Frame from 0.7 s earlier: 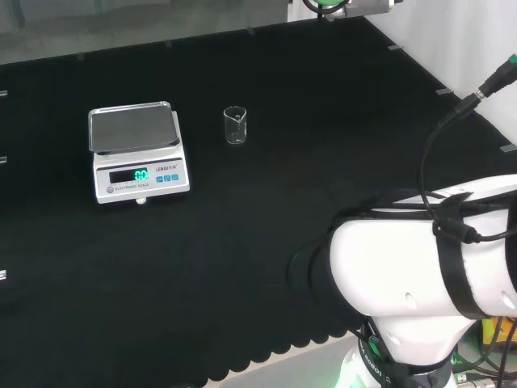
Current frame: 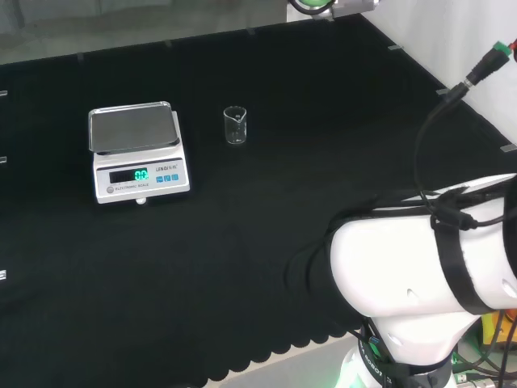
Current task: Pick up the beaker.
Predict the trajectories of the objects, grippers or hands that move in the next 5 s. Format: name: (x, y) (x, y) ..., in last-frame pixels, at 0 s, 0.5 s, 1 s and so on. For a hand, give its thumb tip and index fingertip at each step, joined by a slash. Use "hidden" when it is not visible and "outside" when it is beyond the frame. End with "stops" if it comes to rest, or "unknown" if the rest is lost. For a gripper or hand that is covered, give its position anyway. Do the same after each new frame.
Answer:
robot hand: outside outside outside (206, 27)/(265, 38) (203, 54)/(259, 63) (200, 82)/(254, 88) (196, 110)/(248, 113) (198, 108)/(247, 108) (202, 110)/(248, 107) (211, 118)/(252, 113) (220, 125)/(257, 118)

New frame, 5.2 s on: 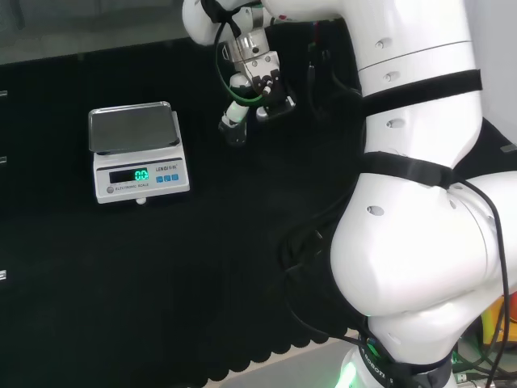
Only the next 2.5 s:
small clear glass beaker: (235, 125) (235, 125) (236, 124) (239, 121) (242, 118) (243, 116)
robot hand: (224, 129)/(258, 120) (224, 131)/(253, 121) (226, 132)/(250, 121) (230, 130)/(252, 117) (234, 127)/(254, 114) (236, 126)/(255, 112)

